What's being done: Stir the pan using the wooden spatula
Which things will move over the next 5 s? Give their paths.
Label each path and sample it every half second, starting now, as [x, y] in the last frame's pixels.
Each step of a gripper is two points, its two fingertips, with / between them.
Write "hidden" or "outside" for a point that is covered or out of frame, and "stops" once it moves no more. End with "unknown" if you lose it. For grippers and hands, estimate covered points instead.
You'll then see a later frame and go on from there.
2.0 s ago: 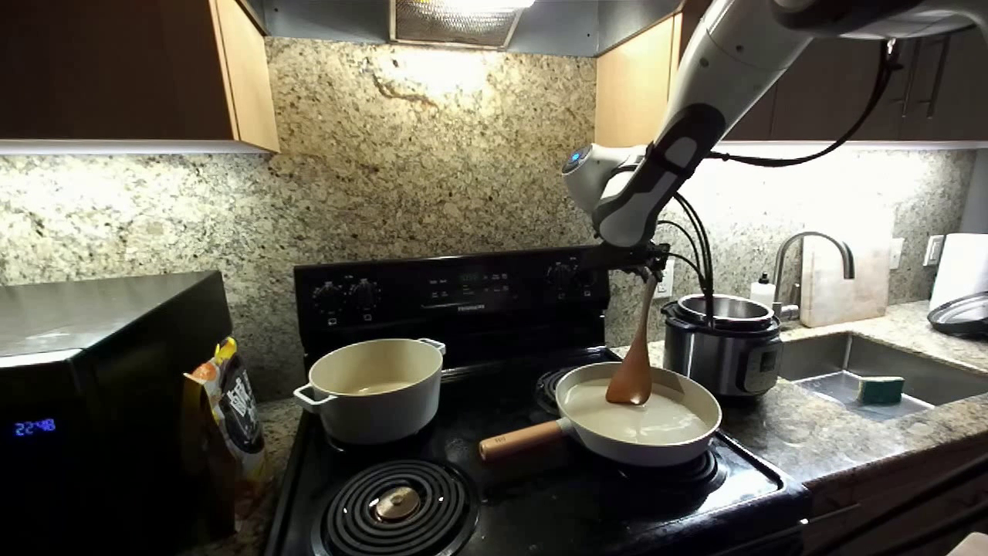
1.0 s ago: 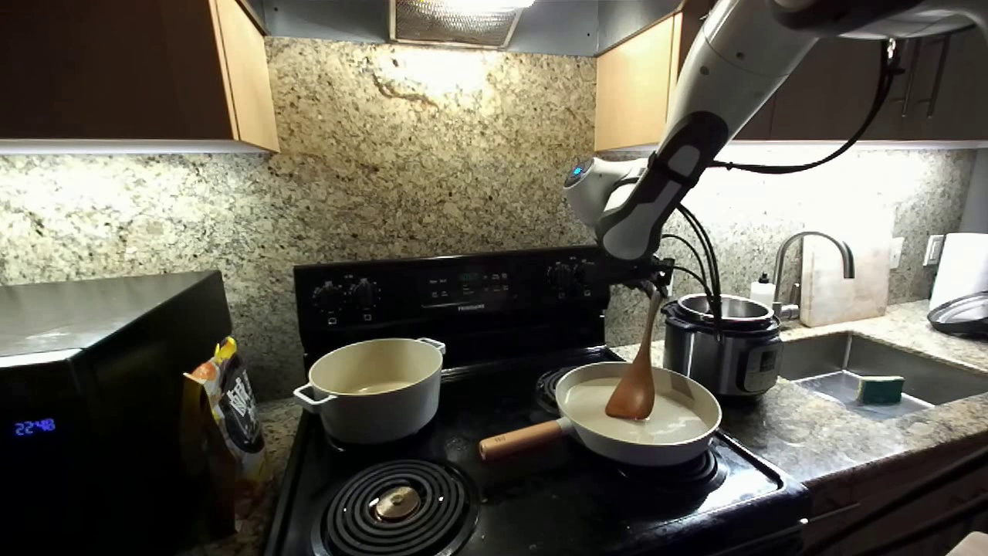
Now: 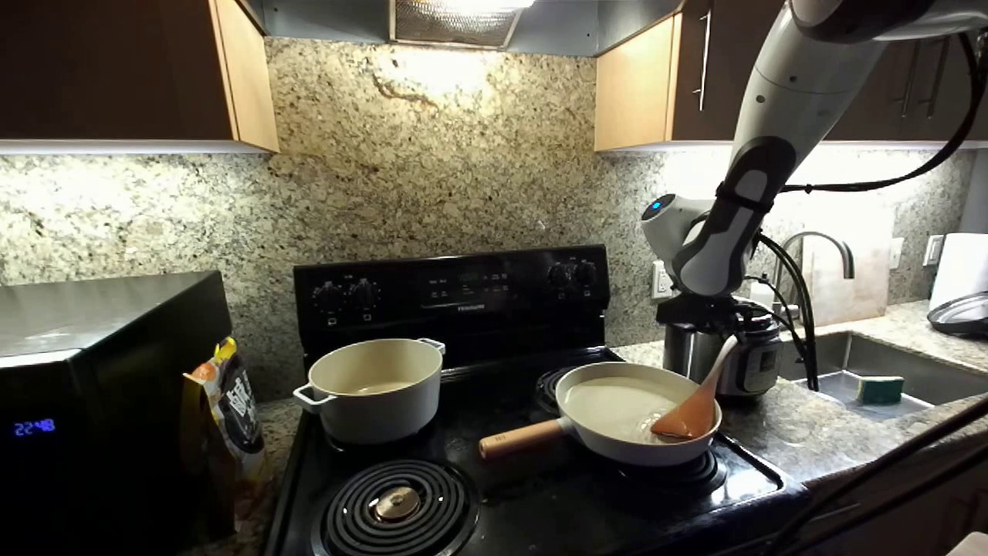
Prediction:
wooden spatula: [701, 400] [697, 387] [681, 373] [658, 364] [633, 362] [625, 371] [640, 381] [666, 389] [679, 381] [667, 366] [647, 357]
gripper: [741, 341]/[729, 341] [738, 327]/[726, 326] [723, 308]/[711, 308] [694, 293]/[683, 293] [659, 290]/[648, 290] [648, 296]/[637, 296] [665, 316]/[654, 316] [700, 323]/[688, 323] [717, 316]/[705, 316] [704, 297]/[693, 297] [673, 284]/[662, 284]

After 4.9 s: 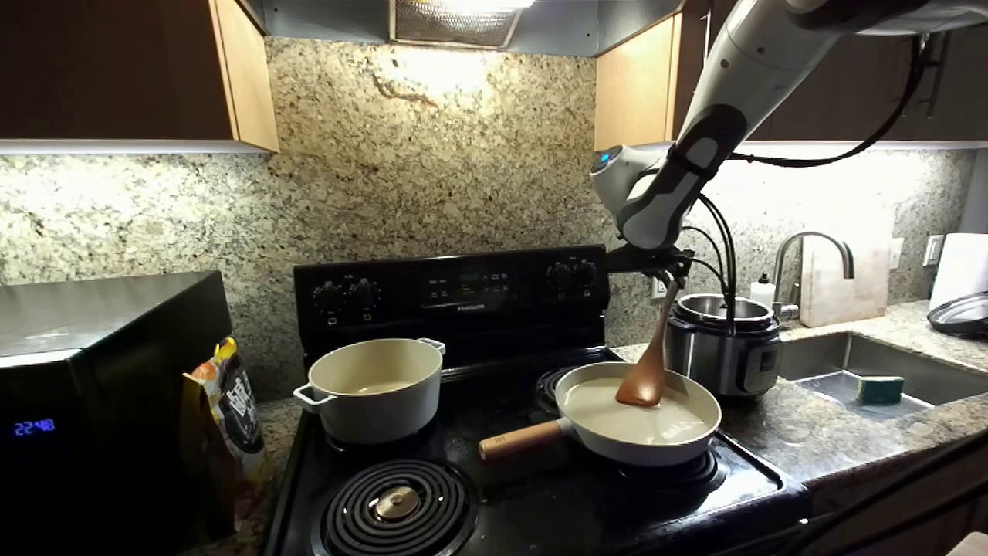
wooden spatula: [650, 354] [638, 364] [630, 378] [656, 396] [673, 395] [660, 380] [647, 364] [632, 354] [624, 364] [638, 378] [648, 375]
gripper: [682, 285]/[671, 285] [655, 286]/[644, 286] [655, 306]/[644, 307] [686, 329]/[674, 330] [713, 330]/[701, 331] [713, 315]/[702, 316] [692, 293]/[681, 293] [658, 284]/[648, 284] [646, 291]/[636, 291] [665, 311]/[655, 312] [702, 323]/[690, 324]

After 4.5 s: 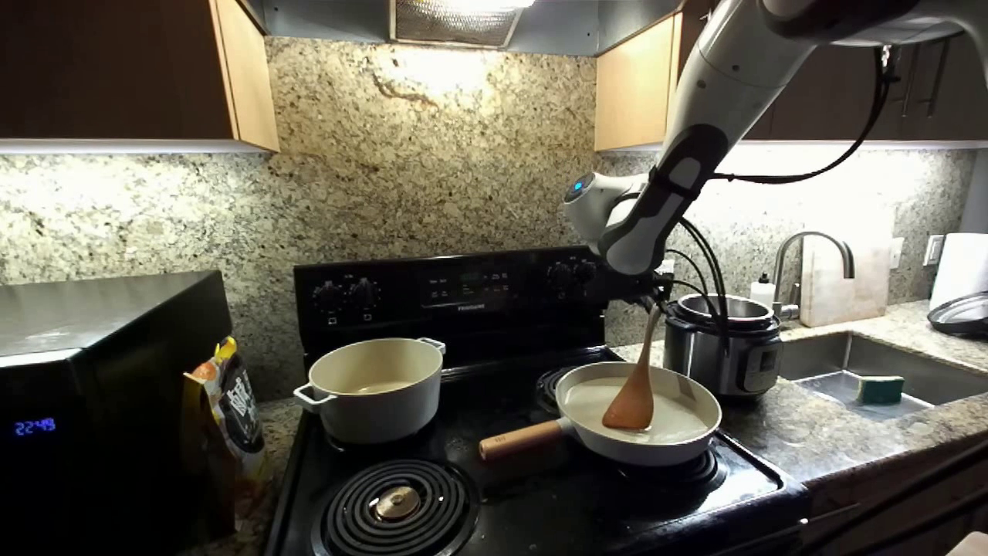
wooden spatula: [638, 378] [647, 375] [657, 372] [660, 368] [633, 364] [626, 376] [646, 385] [675, 391] [678, 383] [657, 364] [634, 354]
gripper: [664, 310]/[653, 311] [700, 323]/[688, 324] [717, 318]/[705, 318] [691, 299]/[680, 299] [656, 292]/[646, 292] [651, 304]/[640, 305] [671, 328]/[660, 329] [712, 335]/[700, 336] [727, 317]/[716, 318] [699, 291]/[688, 292] [658, 284]/[647, 285]

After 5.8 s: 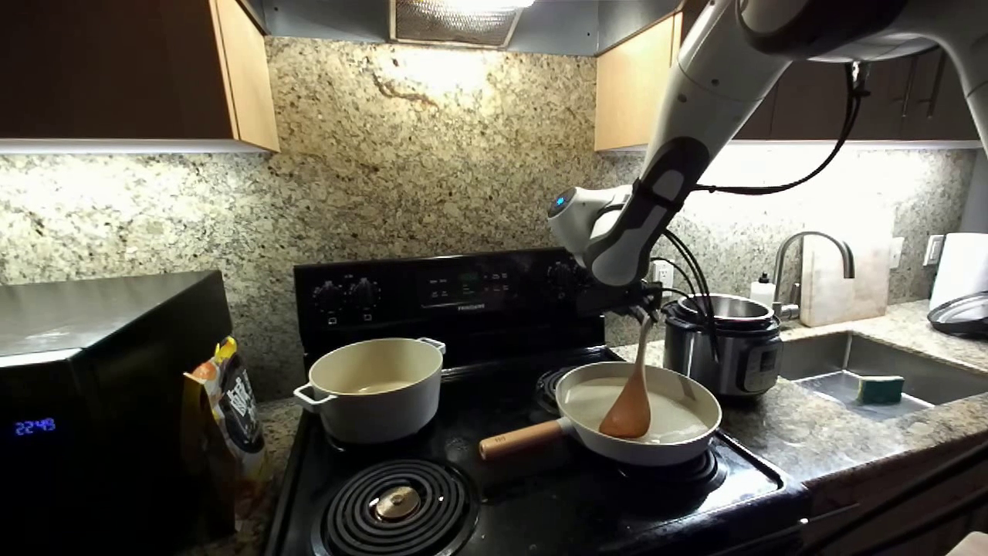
wooden spatula: [633, 388] [668, 396] [660, 379] [650, 360] [628, 352] [607, 366] [621, 382] [655, 388] [670, 383] [668, 371] [653, 370]
gripper: [655, 319]/[645, 321] [698, 334]/[687, 336] [718, 328]/[707, 329] [696, 294]/[685, 294] [650, 278]/[640, 279] [622, 294]/[611, 295] [641, 318]/[630, 319] [691, 332]/[680, 333] [711, 323]/[700, 323] [705, 307]/[694, 306] [690, 307]/[679, 307]

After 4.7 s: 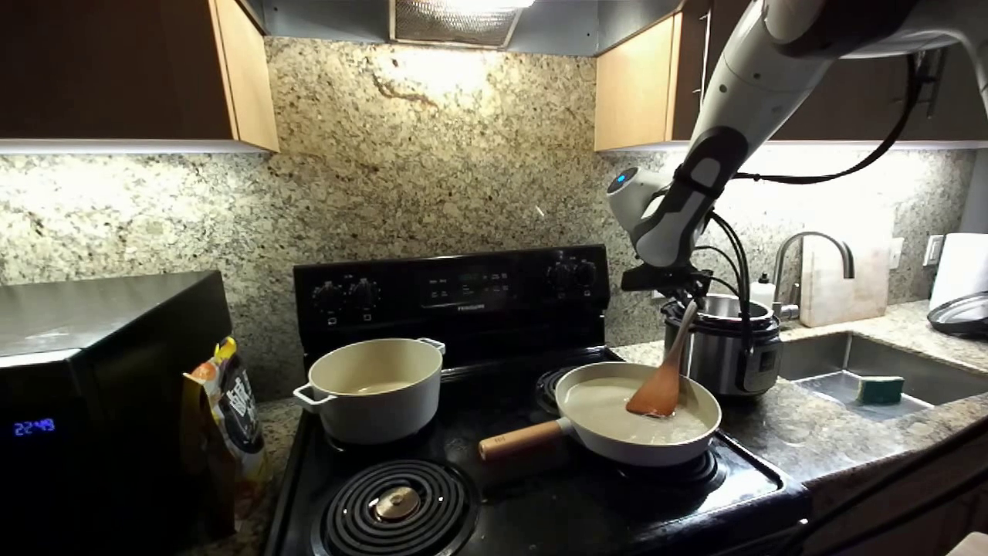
wooden spatula: [665, 371] [647, 369] [631, 368] [621, 373] [614, 378] [639, 388] [664, 388] [666, 373] [648, 363] [625, 363] [618, 370]
gripper: [701, 306]/[690, 306] [681, 305]/[670, 306] [658, 298]/[647, 299] [647, 301]/[637, 303] [637, 309]/[626, 310] [663, 324]/[652, 325] [699, 325]/[687, 326] [699, 306]/[687, 306] [677, 293]/[667, 293] [647, 291]/[636, 292] [640, 301]/[630, 303]

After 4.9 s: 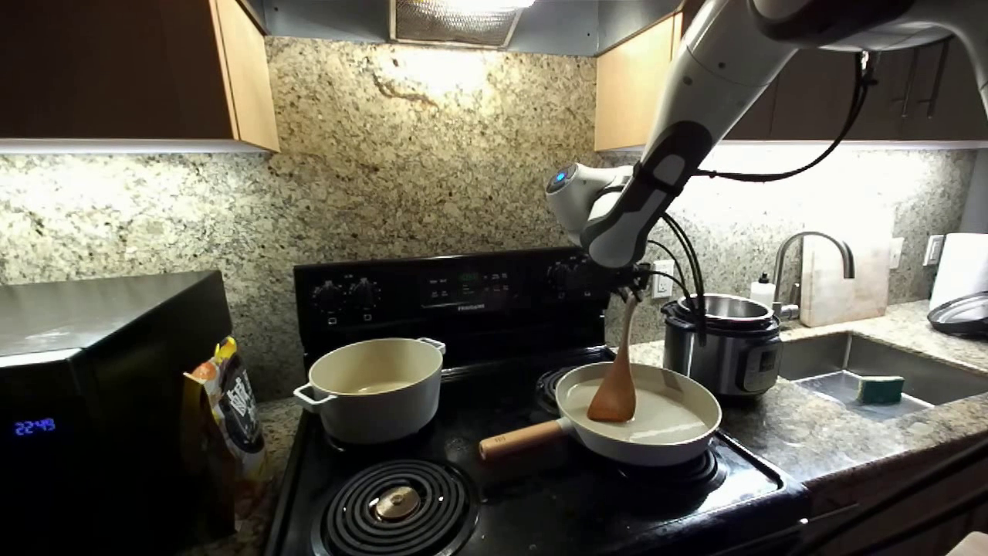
wooden spatula: [617, 369] [624, 379] [631, 389] [636, 397] [637, 397] [640, 399] [642, 400] [641, 403] stops
gripper: [639, 299]/[628, 300] [653, 319]/[642, 321] [662, 328]/[650, 329] [654, 334]/[642, 335] [649, 336]/[638, 337] [650, 344]/[638, 345] [651, 346]/[639, 347] [646, 352]/[634, 352] [645, 357]/[633, 358] [646, 357]/[634, 358] [656, 354]/[627, 355]

